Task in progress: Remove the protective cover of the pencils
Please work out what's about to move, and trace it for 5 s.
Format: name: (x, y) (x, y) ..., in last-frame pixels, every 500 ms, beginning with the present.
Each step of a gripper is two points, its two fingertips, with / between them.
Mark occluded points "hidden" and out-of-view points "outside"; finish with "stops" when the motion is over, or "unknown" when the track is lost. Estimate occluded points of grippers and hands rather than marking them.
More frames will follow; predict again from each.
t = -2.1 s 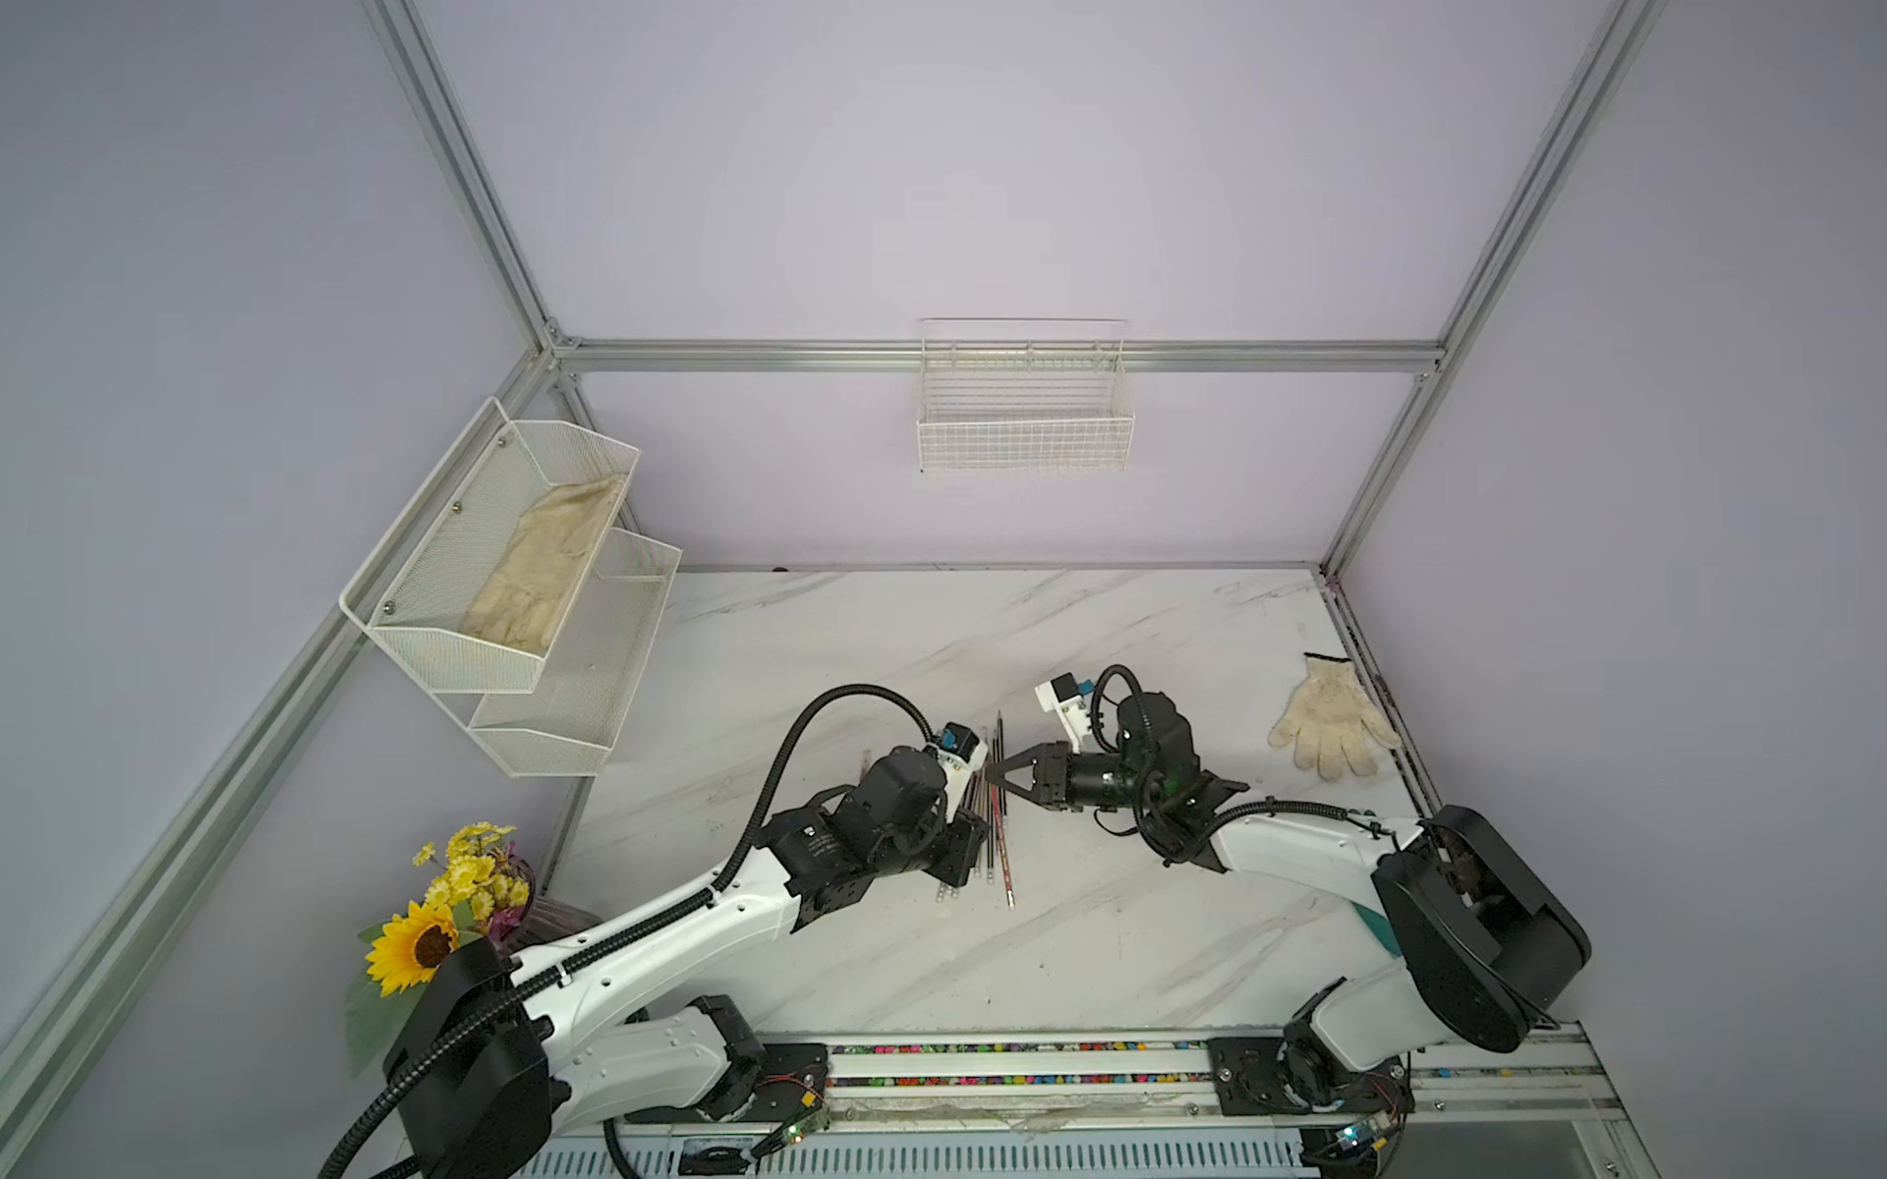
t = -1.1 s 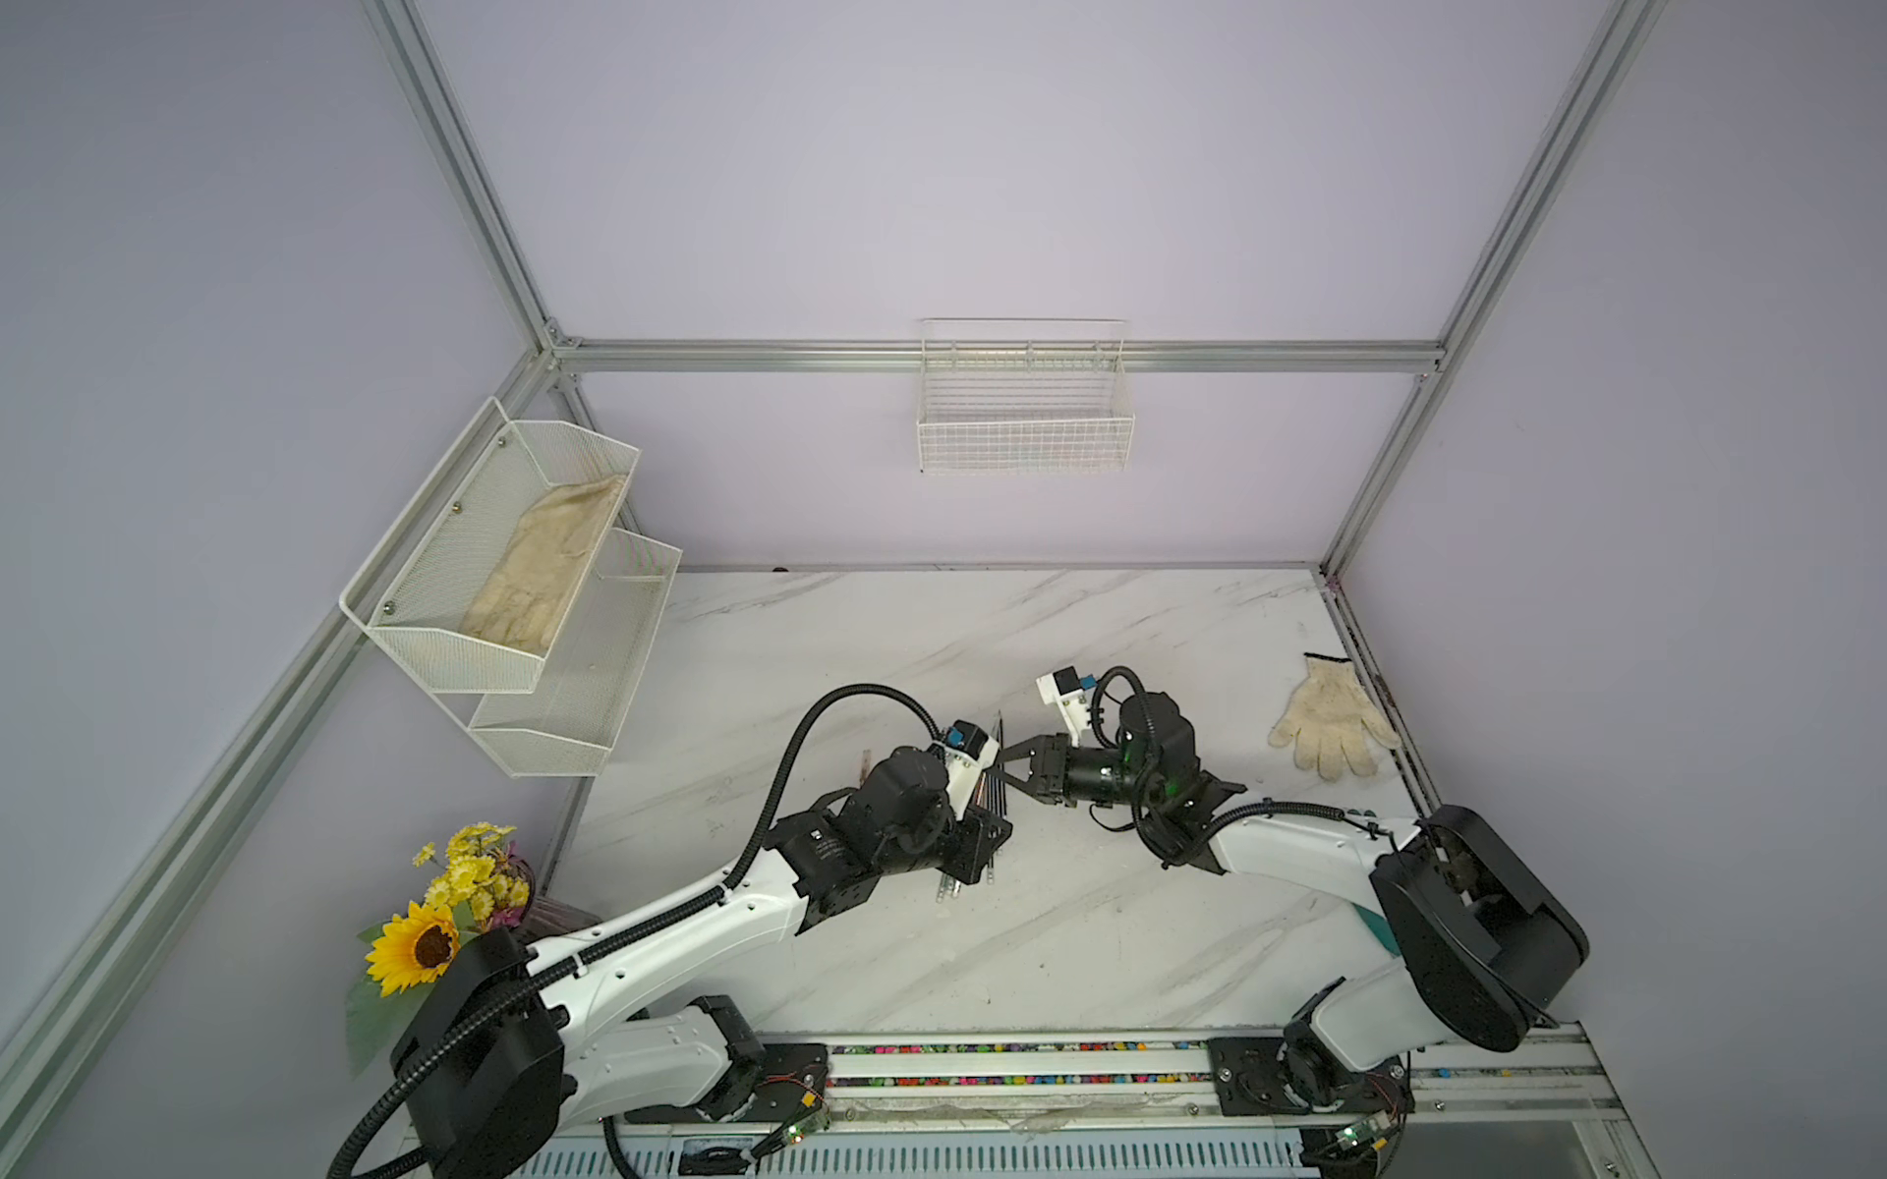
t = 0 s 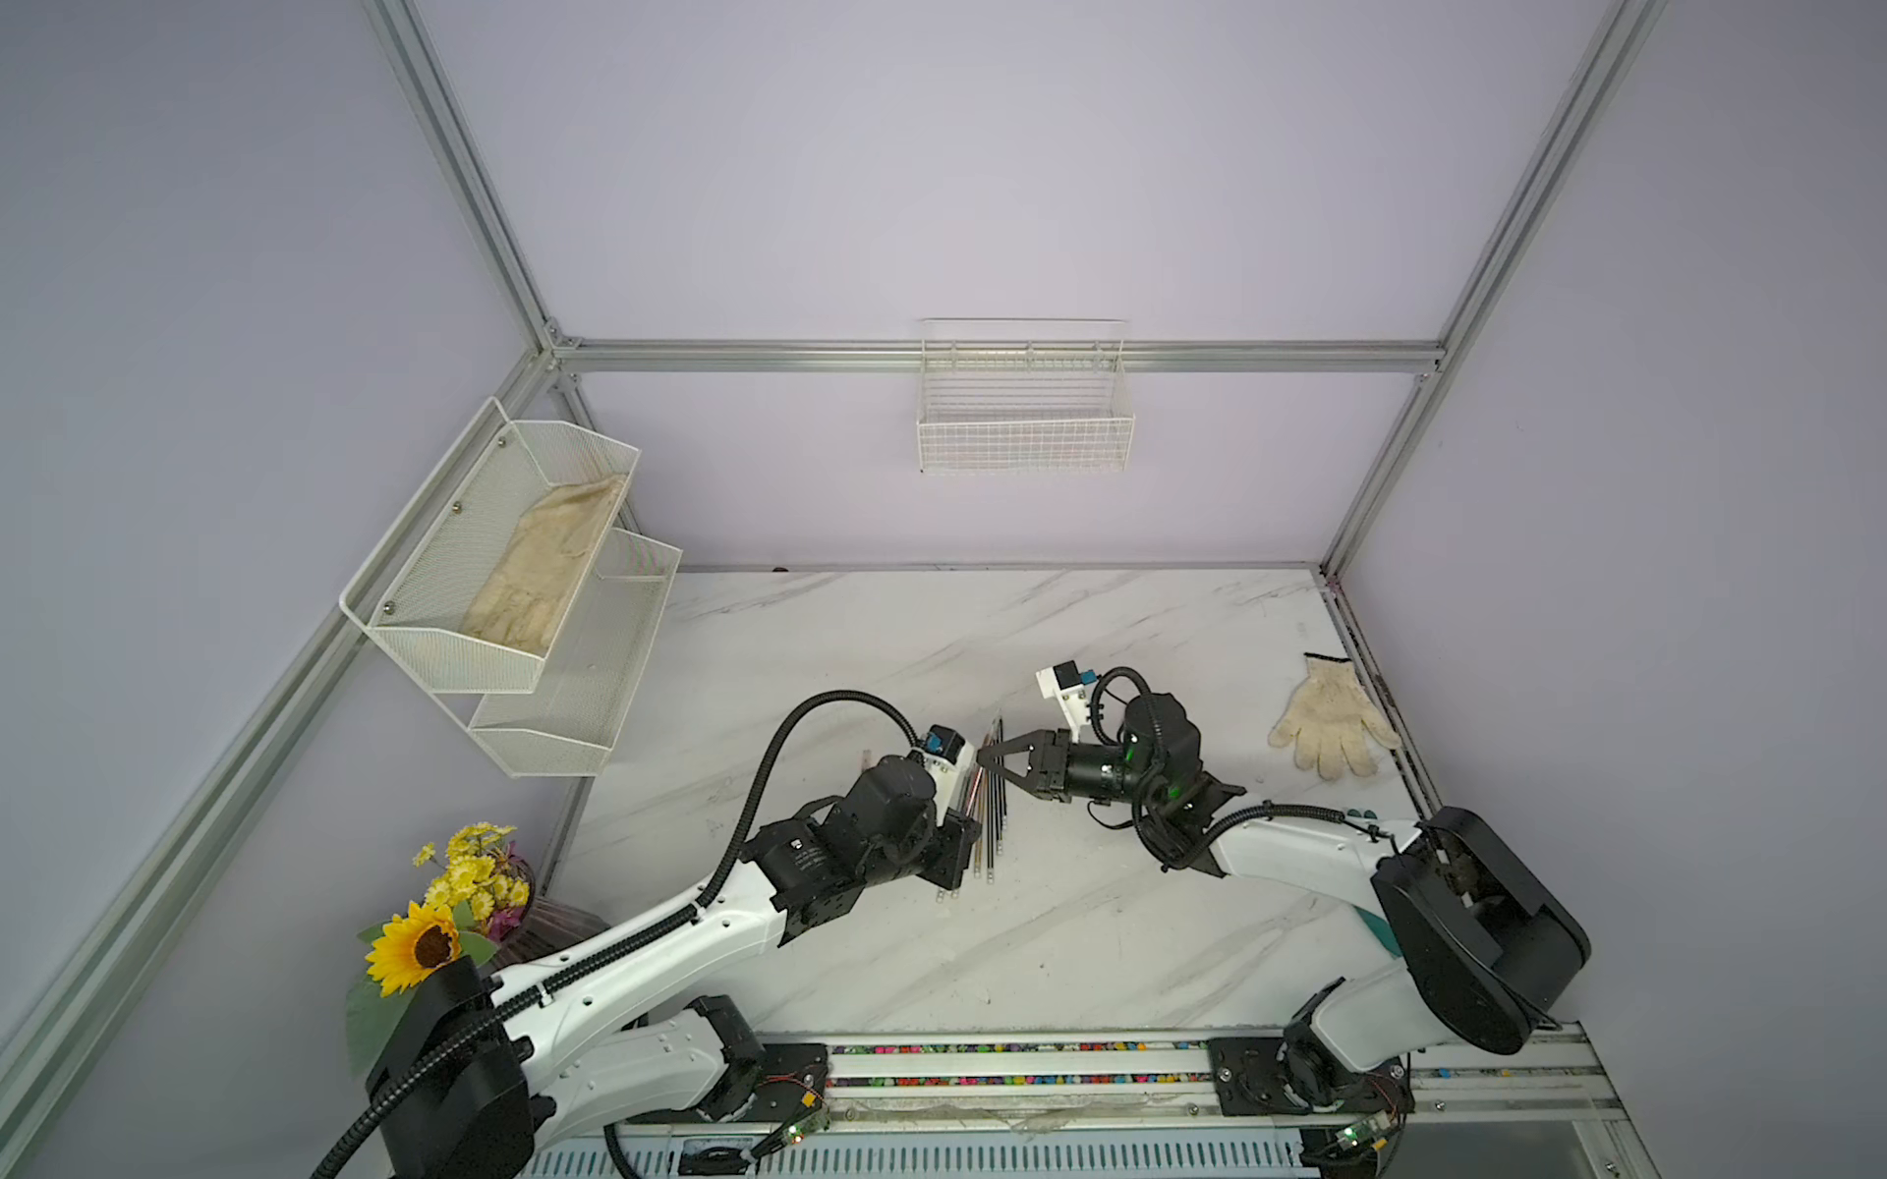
red pencil: (964, 811) (946, 797) (925, 811) (894, 804) (900, 834) (935, 908) (933, 914) (932, 920) (929, 921) (918, 878) (915, 834)
small translucent pencil cap: (982, 752) (974, 754) (961, 758) (952, 769) hidden hidden hidden hidden hidden hidden (930, 776)
robot's left gripper: (974, 828)/(979, 830) (950, 832)/(953, 833) (931, 855)/(935, 857) (896, 862)/(900, 863) (871, 862)/(886, 867) (893, 866)/(910, 870) (919, 909)/(946, 915) (922, 952)/(945, 957) (922, 954)/(935, 956) (901, 937)/(903, 938) (898, 903)/(900, 904)
robot's right gripper: (977, 758)/(980, 760) (972, 759)/(978, 763) (964, 753)/(970, 758) (955, 766)/(962, 770) (935, 786)/(941, 790) (924, 783)/(929, 786) (970, 766)/(984, 767) (1002, 772)/(1016, 773) (1010, 773)/(1025, 773) (1004, 780)/(1017, 781) (972, 797)/(983, 799)

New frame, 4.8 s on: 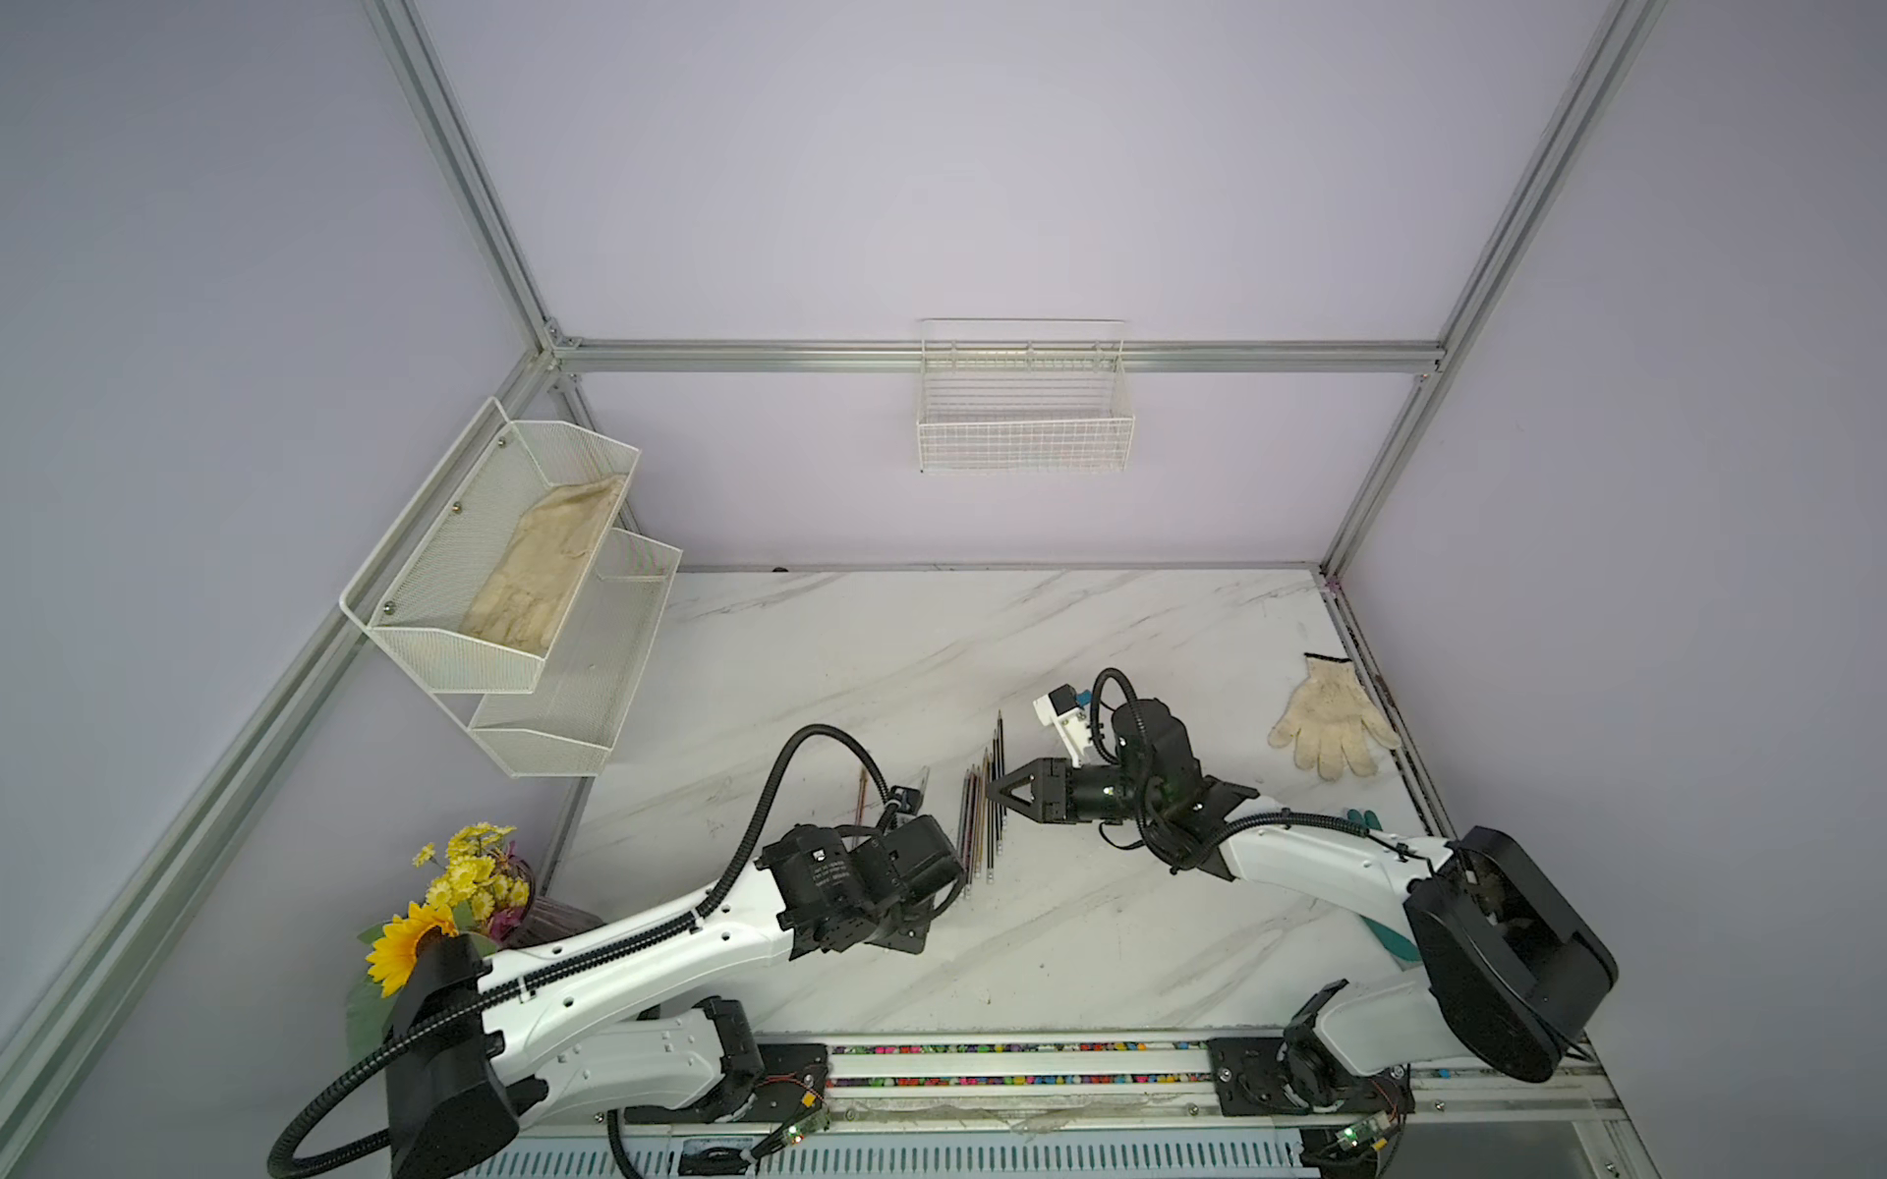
red pencil: (911, 837) (920, 830) (929, 823) (935, 819) (935, 816) (935, 816) (935, 811) (935, 828) (938, 834) (896, 802) (852, 779)
small translucent pencil cap: (926, 778) (937, 772) (948, 767) (955, 763) (952, 758) (952, 758) (955, 752) (958, 769) (961, 760) (919, 741) (882, 805)
robot's left gripper: (896, 909)/(899, 910) (903, 899)/(906, 900) (915, 895)/(918, 896) (920, 895)/(924, 896) (916, 893)/(932, 899) (918, 895)/(926, 898) (913, 889)/(916, 891) (922, 889)/(925, 891) (923, 893)/(926, 895) (889, 871)/(892, 873) (850, 842)/(854, 842)
robot's right gripper: (987, 791)/(999, 793) (953, 802)/(963, 804) (936, 817)/(945, 818) (929, 819)/(931, 820) (927, 815)/(929, 816) (924, 814)/(926, 815) (929, 813)/(937, 814) (955, 764)/(964, 763) (962, 756)/(971, 756) (978, 749)/(989, 751) (920, 781)/(937, 778)

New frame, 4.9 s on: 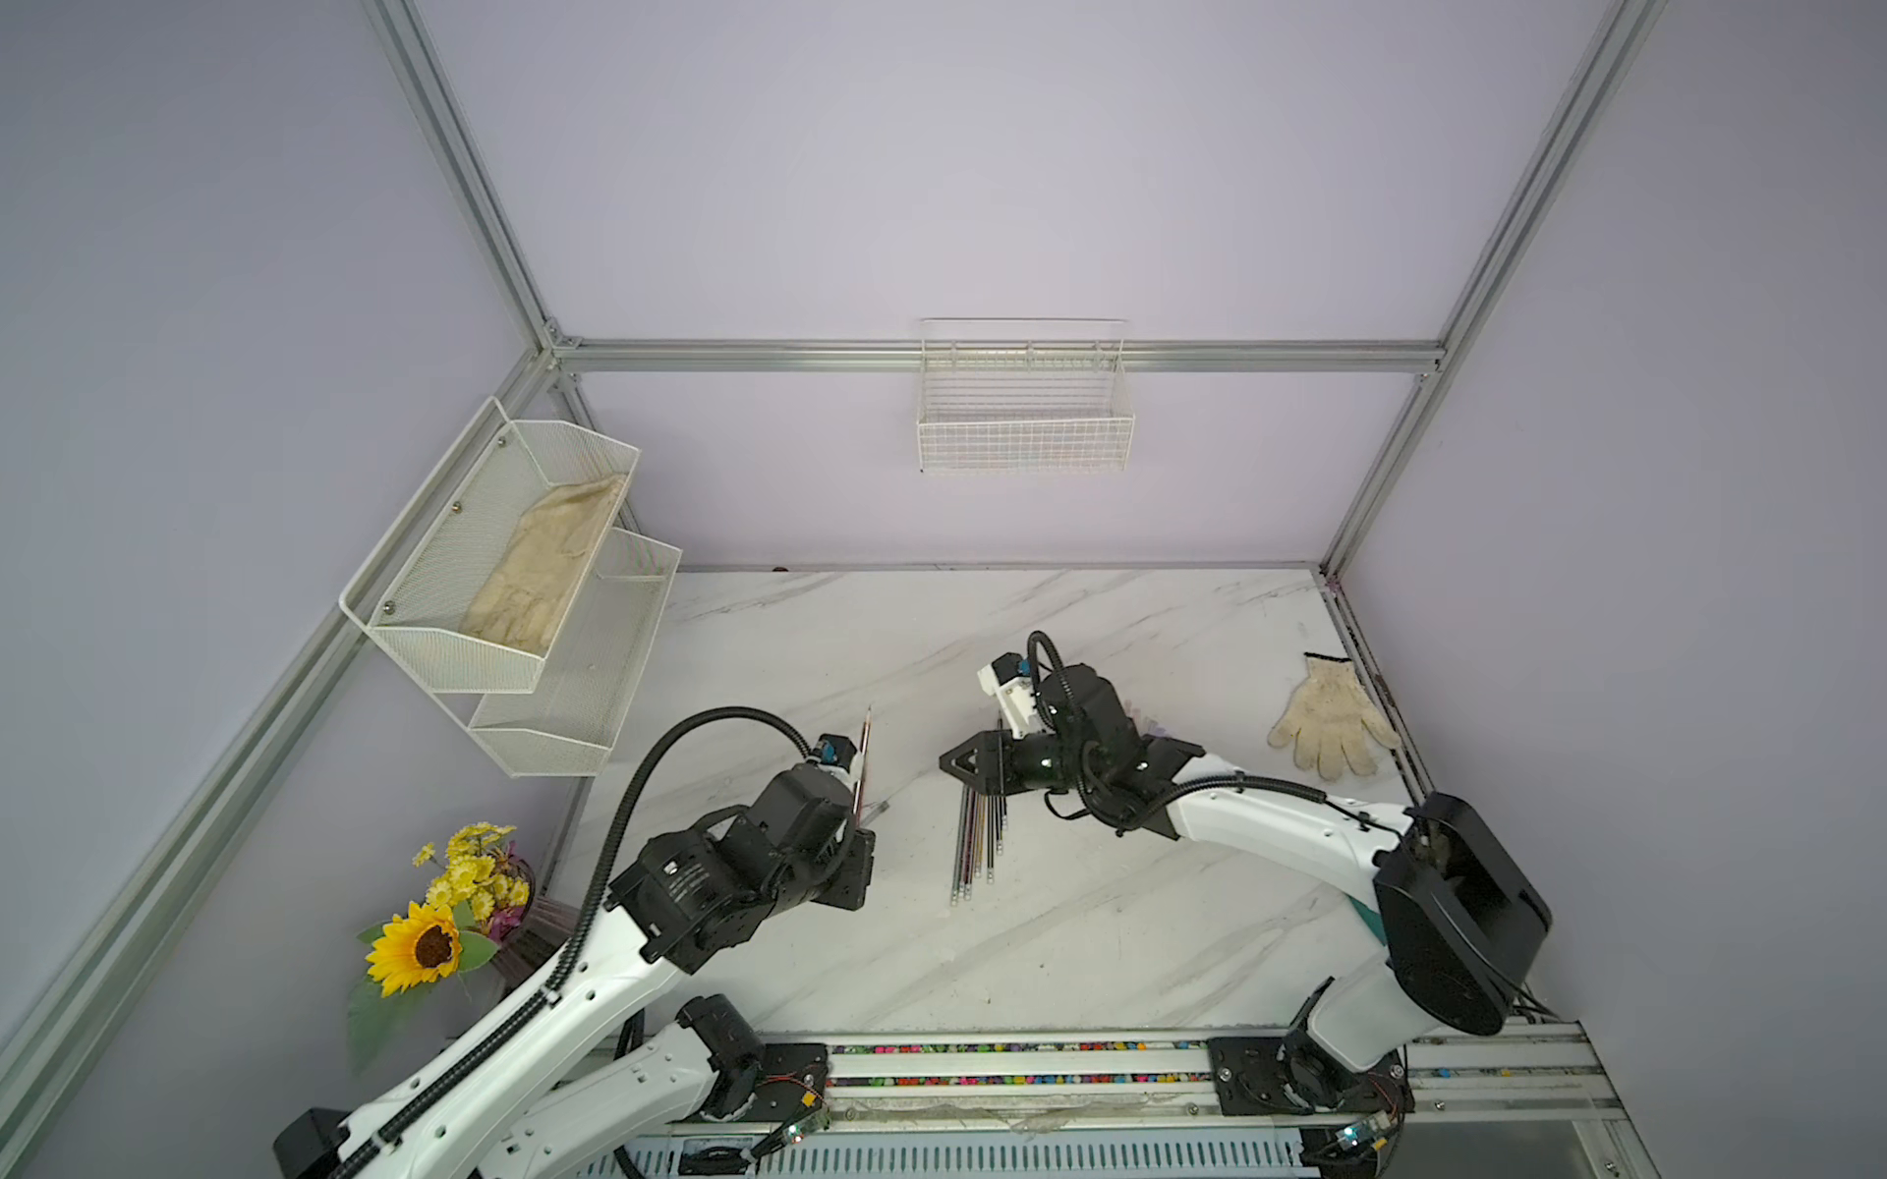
red pencil: (858, 781) (826, 772) (802, 769) (799, 769) (799, 769) (799, 769) (770, 763) (760, 800) stops
red pencil: (861, 814) (855, 819) (855, 819) (855, 819) (846, 819) (826, 819) (805, 822) (785, 822) (767, 822) (777, 818) (816, 808)
robot's left gripper: (860, 849)/(863, 850) (843, 833)/(845, 833) (829, 828)/(832, 828) (827, 827)/(831, 828) (827, 828)/(830, 829) (827, 828)/(830, 828) (798, 807)/(801, 806) (766, 849)/(769, 847) (751, 868)/(753, 866) (767, 850)/(769, 848) (794, 838)/(797, 836)
robot's right gripper: (942, 762)/(957, 761) (862, 790)/(884, 794) (860, 807)/(885, 821) (867, 804)/(880, 813) (859, 808)/(870, 816) (851, 800)/(862, 807) (825, 764)/(835, 771) (894, 731)/(903, 738) (870, 726)/(880, 731) (829, 795)/(837, 798) (847, 780)/(855, 783)

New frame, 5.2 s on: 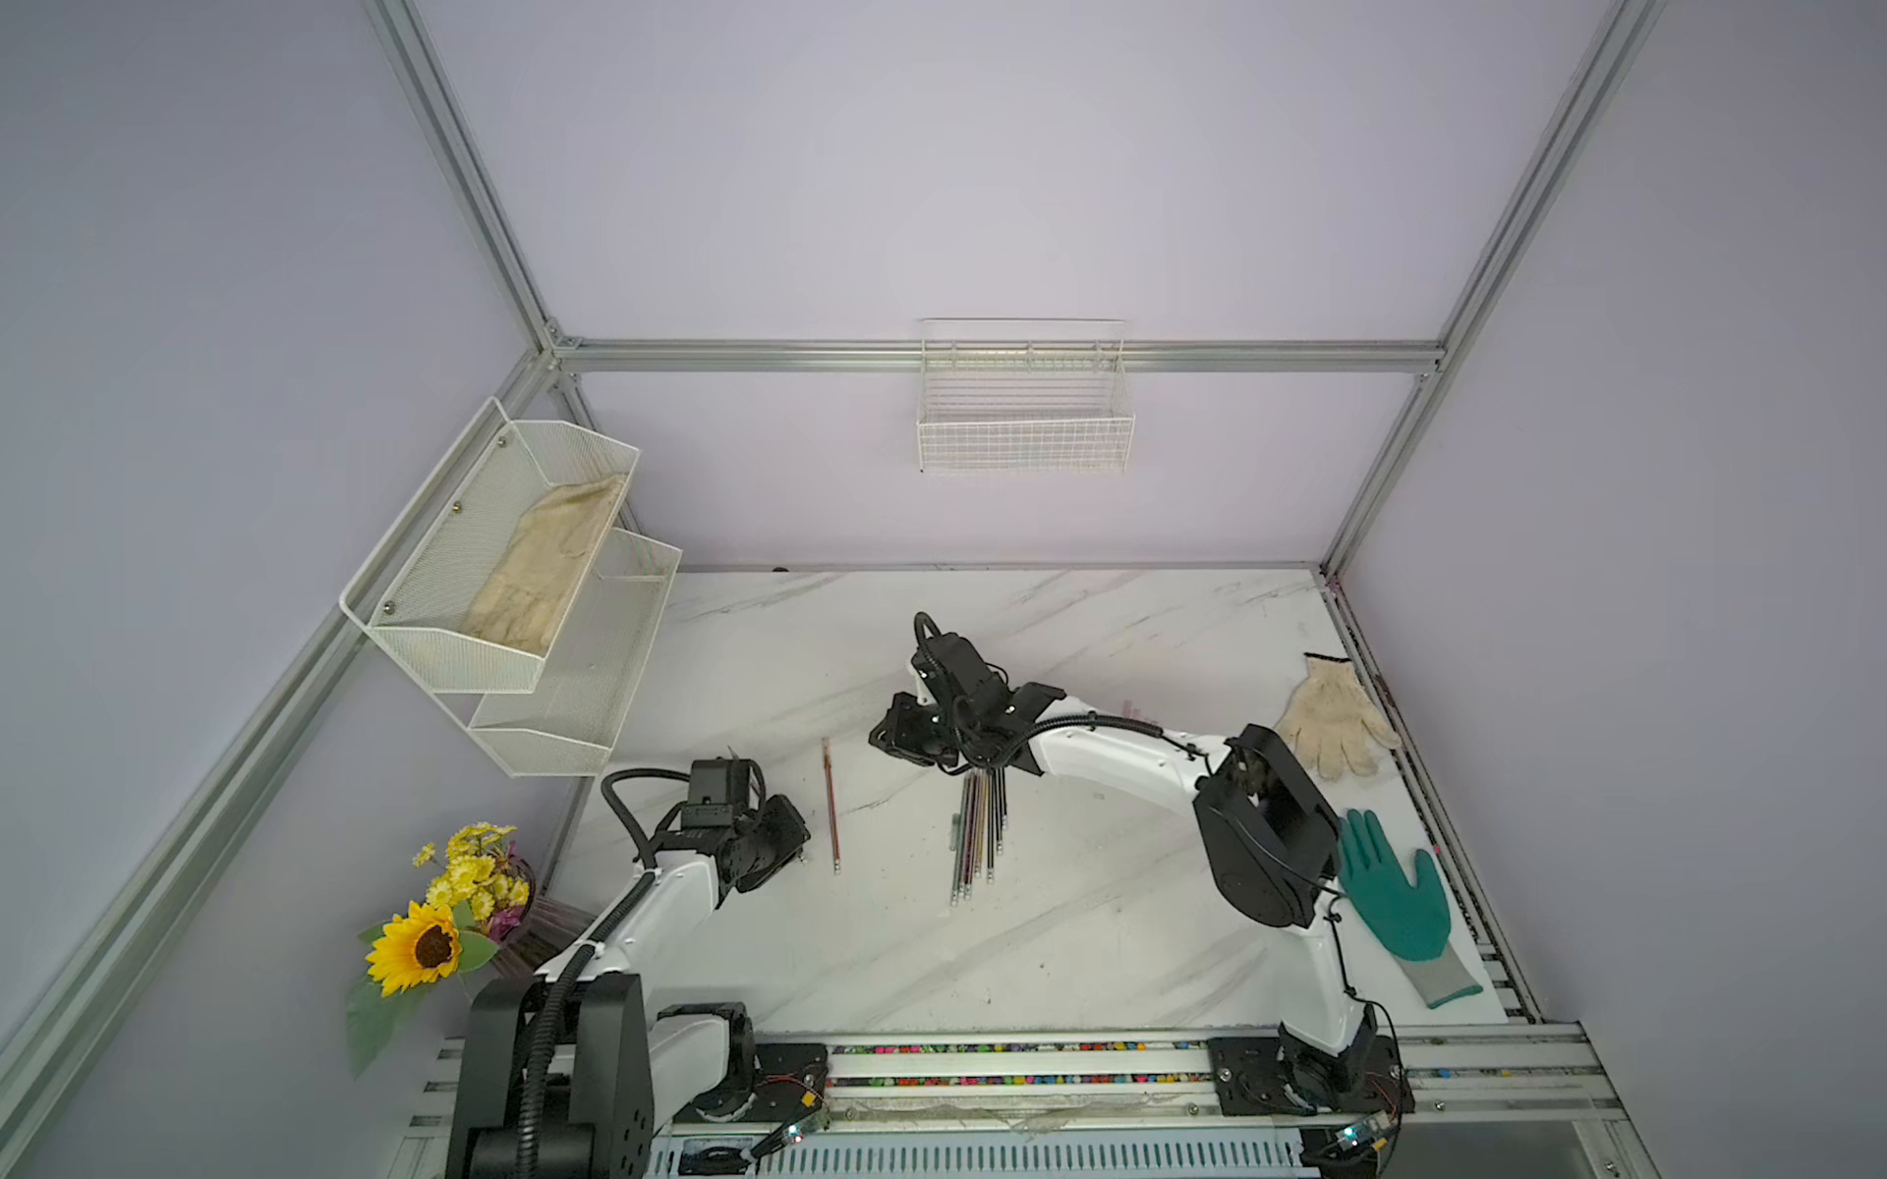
red pencil: (758, 808) (761, 802) (764, 799) (766, 799) (766, 799) (770, 799) (770, 799) (771, 798) (787, 789) (800, 782) (802, 781)
red pencil: (831, 805) (858, 799) stops
small translucent pencil cap: hidden hidden hidden hidden hidden (941, 837) (946, 837) (936, 825) (1022, 779) (1182, 770) (1189, 780)
robot's left gripper: (797, 837)/(799, 835) (799, 833)/(801, 831) (803, 830)/(805, 828) (805, 829)/(807, 827) (805, 829)/(807, 827) (806, 829)/(808, 828) (807, 829)/(809, 828) (808, 829)/(810, 827) (819, 818)/(821, 816) stops
robot's right gripper: (869, 739)/(880, 743) (930, 790)/(945, 792) (935, 808)/(951, 809) (942, 819)/(957, 820) (943, 820)/(958, 821) (945, 824)/(960, 825) (944, 824)/(955, 826) (933, 812)/(940, 813) (1067, 695)/(1073, 698) (1218, 752)/(1223, 757) (1192, 766)/(1197, 770)

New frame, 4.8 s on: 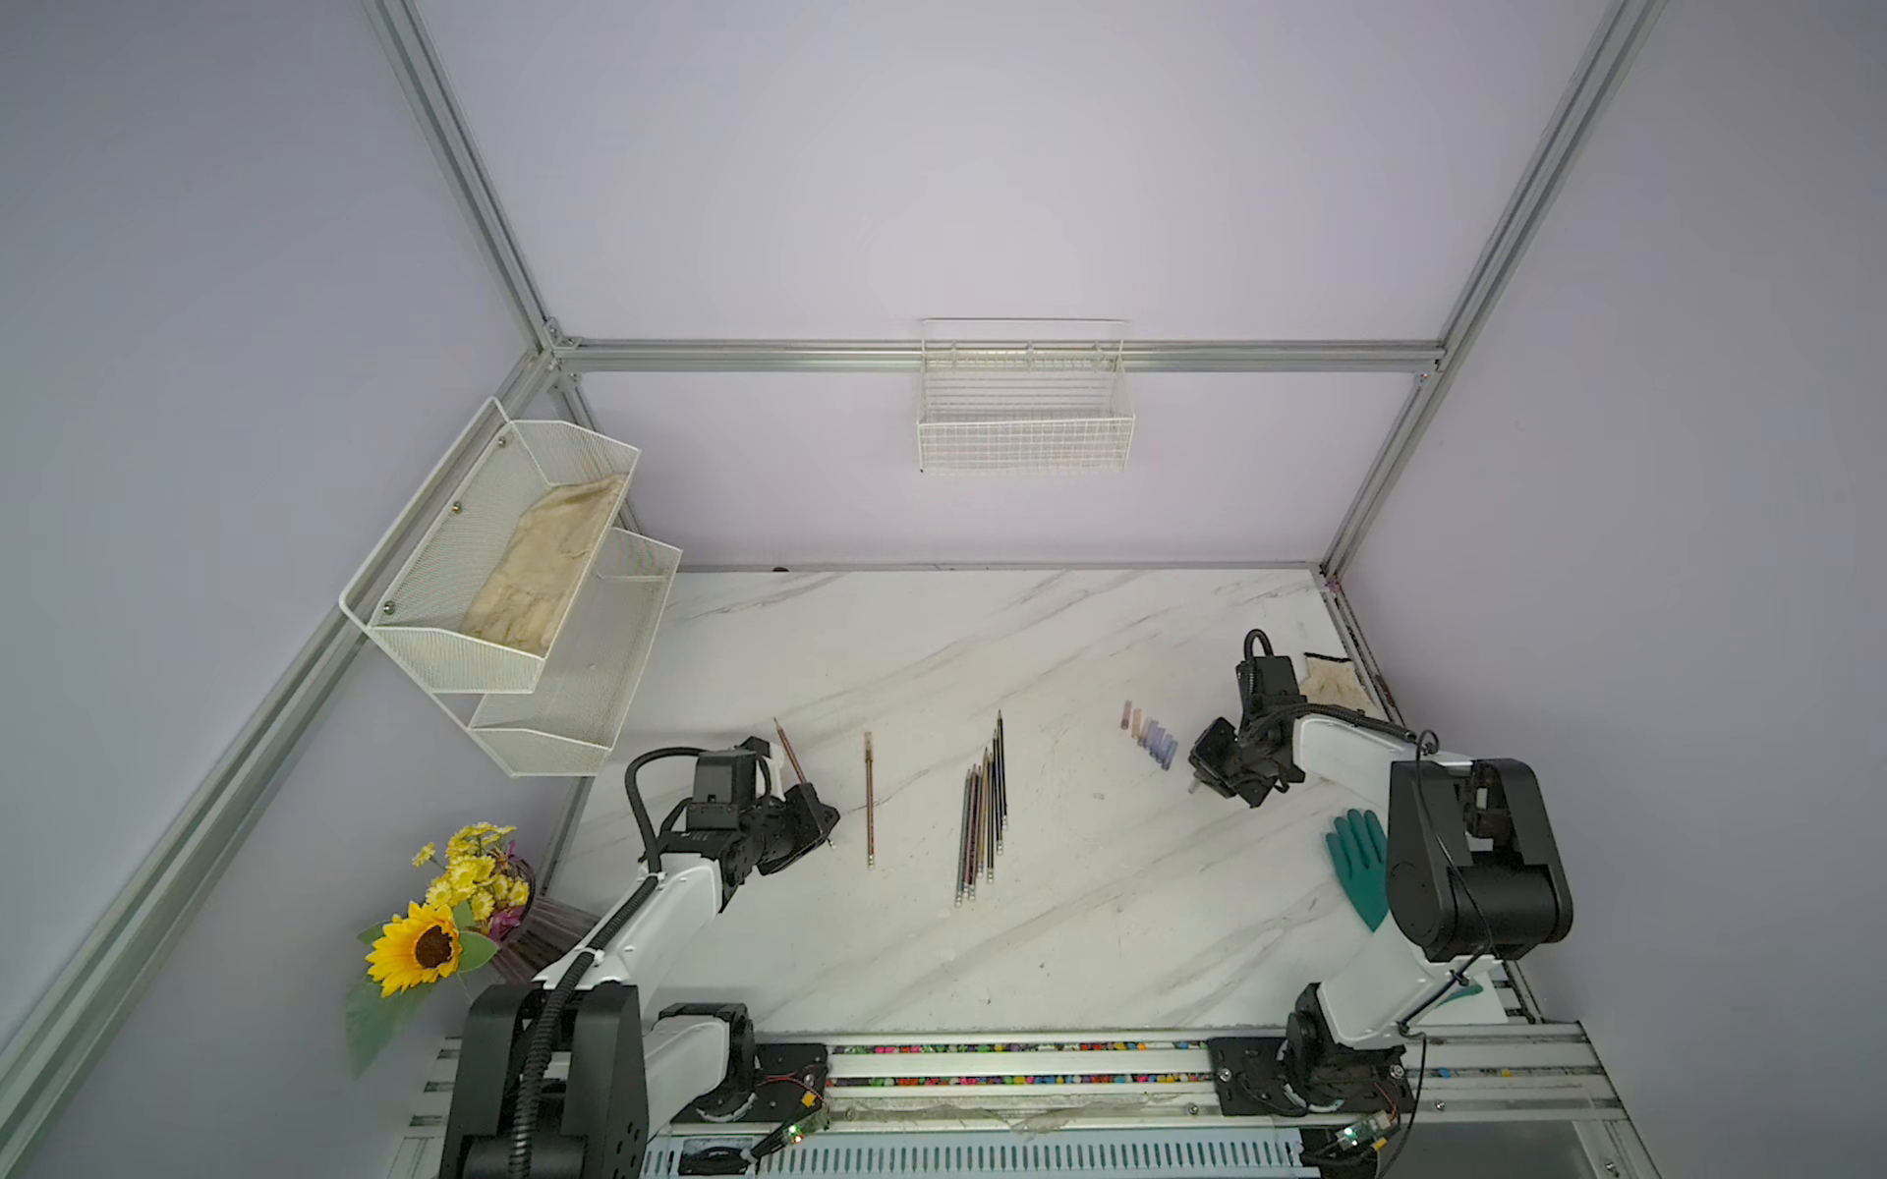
red pencil: (802, 781) (802, 781) (804, 781) (816, 786) (878, 788) (934, 796) (953, 820) stops
robot's left gripper: (834, 818)/(835, 816) (834, 816)/(836, 814) (834, 816)/(836, 814) (837, 818)/(839, 816) (899, 837)/(901, 836) (948, 848)/(950, 848) (946, 849)/(953, 848) (943, 842)/(951, 841) (867, 821)/(881, 817) (832, 856)/(851, 853) (836, 847)/(860, 843)
robot's right gripper: (1199, 772)/(1204, 777) (1186, 763)/(1193, 770) (1180, 761)/(1191, 771) (1176, 757)/(1186, 766) (1178, 718)/(1188, 727) (1164, 729)/(1173, 736) stops

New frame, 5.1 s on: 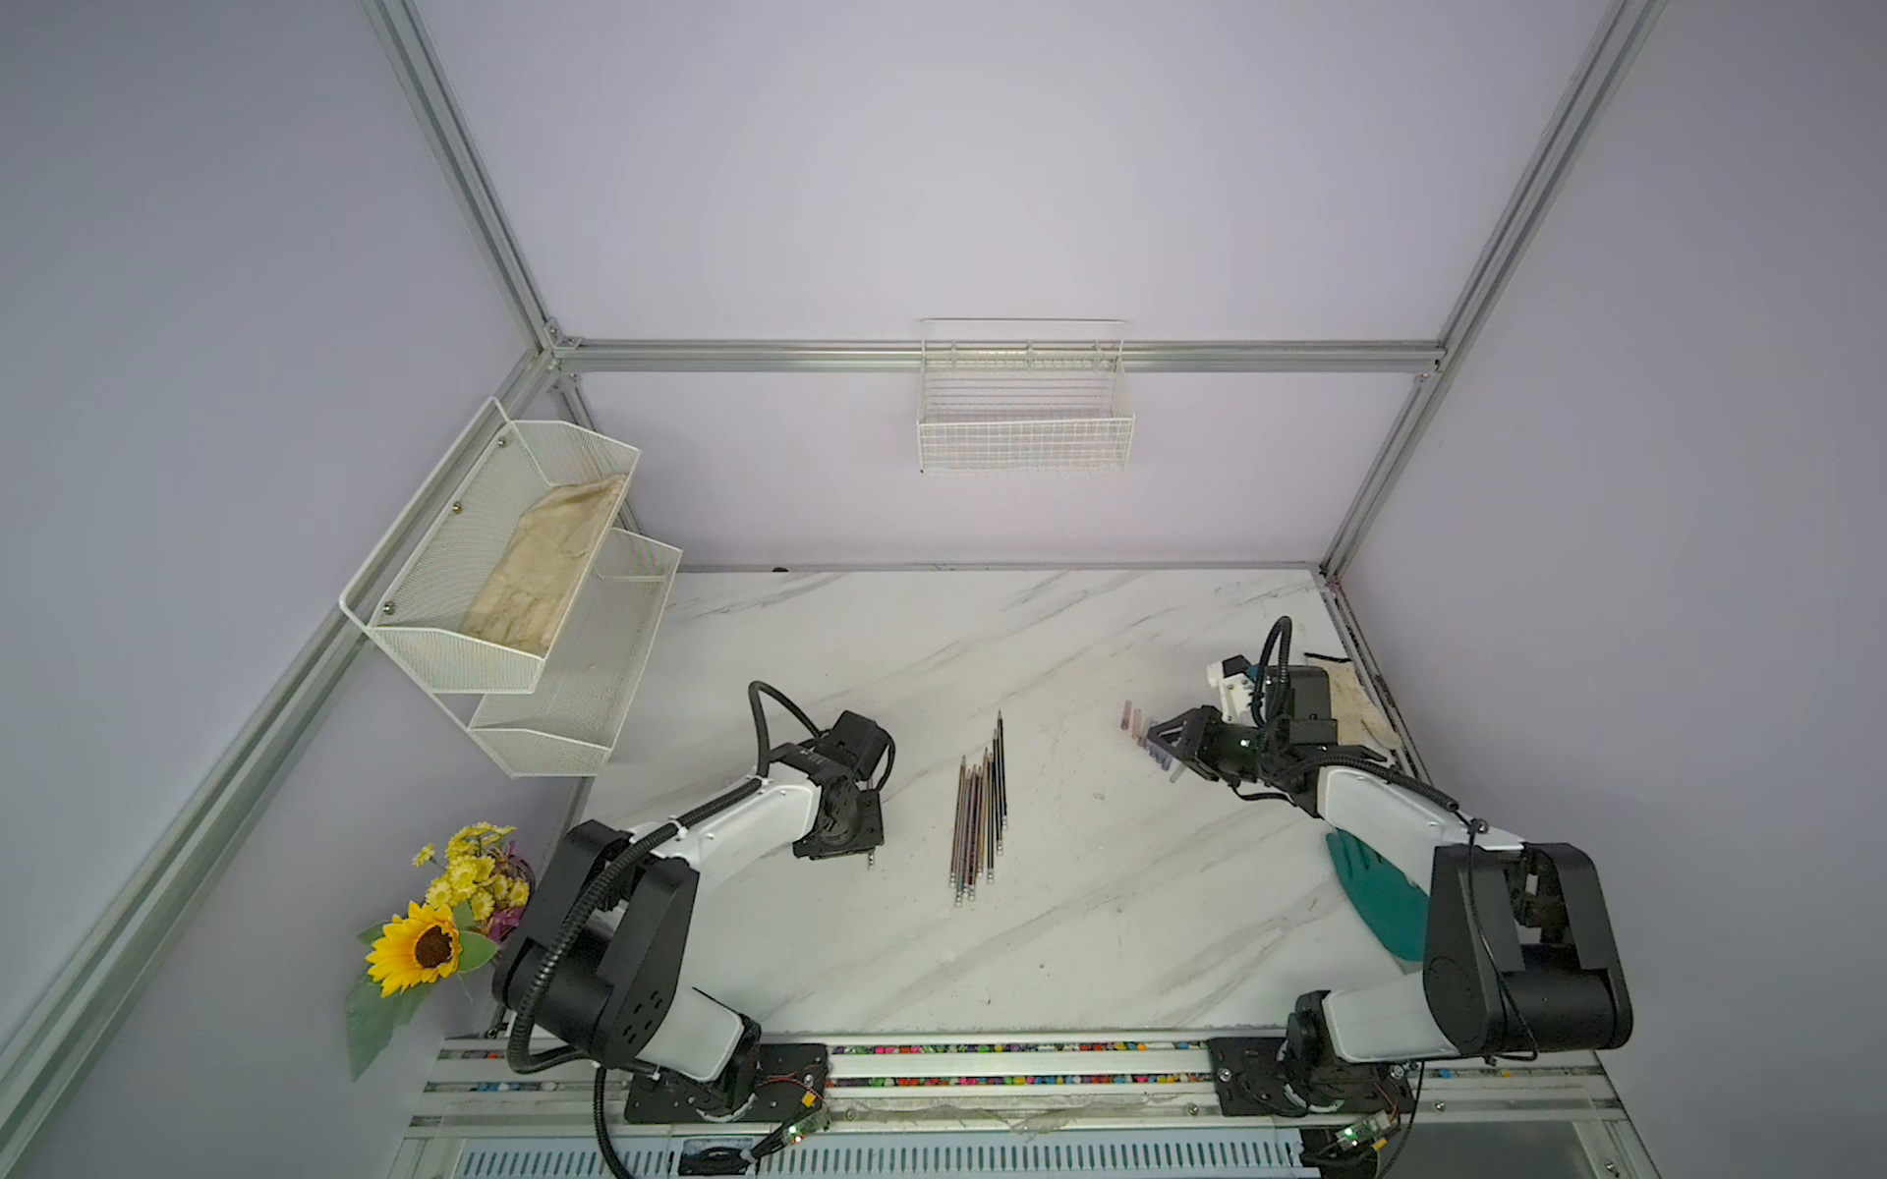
red pencil: (870, 799) (870, 799) (867, 799) (880, 794) (940, 766) (981, 784) (1010, 788) stops
robot's left gripper: (835, 842)/(860, 838) (858, 832)/(882, 829) (864, 839)/(872, 839) (877, 833)/(879, 832) (925, 813)/(927, 814) (969, 854)/(971, 855) (993, 857)/(994, 859) (997, 853)/(999, 854) (998, 852)/(999, 853) (994, 834)/(1013, 847) (995, 833)/(1014, 845)
robot's right gripper: (1150, 733)/(1160, 740) (1148, 737)/(1159, 745) (1147, 736)/(1157, 744) (1148, 732)/(1158, 740) (1069, 733)/(1087, 736) (1054, 713)/(1114, 716) (1041, 753)/(1086, 750) (1027, 774)/(1046, 772) (1023, 770)/(1027, 770) stops

